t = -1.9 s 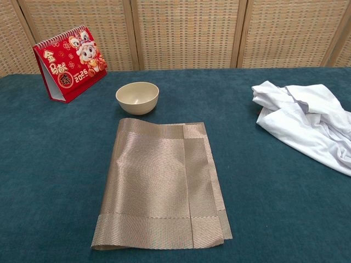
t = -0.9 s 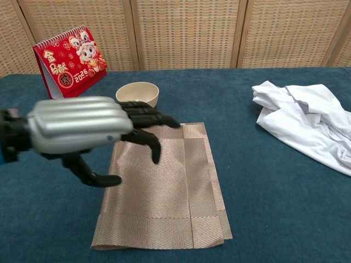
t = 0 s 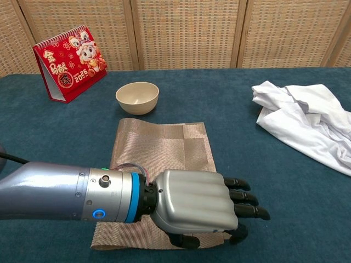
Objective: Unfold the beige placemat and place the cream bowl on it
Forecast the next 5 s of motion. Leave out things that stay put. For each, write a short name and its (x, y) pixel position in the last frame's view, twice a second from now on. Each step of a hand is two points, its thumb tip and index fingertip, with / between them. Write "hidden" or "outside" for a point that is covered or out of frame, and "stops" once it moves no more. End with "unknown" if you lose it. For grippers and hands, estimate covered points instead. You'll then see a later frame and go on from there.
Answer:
beige woven placemat: (161, 186) (161, 186) (159, 185) (157, 185) (157, 183) (155, 182) (133, 174) (100, 167) (100, 185) stops
left robot hand: (199, 243)/(231, 243) (205, 244)/(235, 243) (203, 242)/(222, 241) (208, 245)/(212, 244) (210, 234)/(213, 234) (161, 183)/(165, 182) outside outside outside outside outside

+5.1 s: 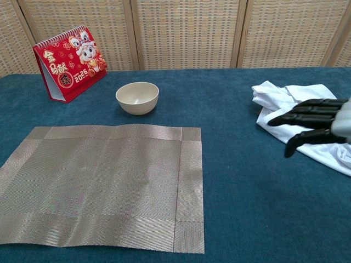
beige woven placemat: (100, 185) (100, 185) (100, 185) (100, 185) (99, 185) (98, 184) (98, 187) (127, 193) (155, 199) (155, 203) (153, 204)
right robot hand: (350, 184)/(287, 156) (260, 259)/(199, 233) (223, 258)/(169, 238) (214, 256)/(162, 236) (195, 244)/(147, 222) (177, 231)/(149, 220) (178, 218)/(167, 215) (234, 205)/(227, 207) (269, 215)/(263, 218) (262, 234)/(255, 236) (259, 239)/(252, 242)

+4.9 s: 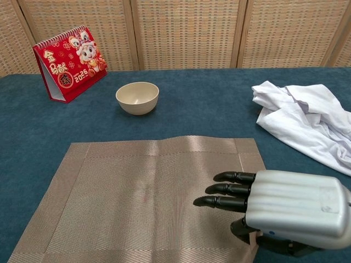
beige woven placemat: (152, 204) (156, 203) (160, 204) stops
cream bowl: (137, 98) (137, 98) (137, 98) (137, 98) (137, 98) (137, 98) (139, 98) (149, 103) (173, 120) (178, 157) (157, 178)
left robot hand: outside outside outside outside (98, 103)/(130, 48) (109, 108)/(133, 71) (126, 111)/(136, 97) (138, 115)/(143, 105) (150, 125)/(159, 116) (147, 158)/(157, 151) (125, 184)/(136, 173)
right robot hand: (257, 240)/(250, 243) (267, 236)/(261, 240) (312, 228)/(223, 195) outside outside outside outside outside outside outside outside

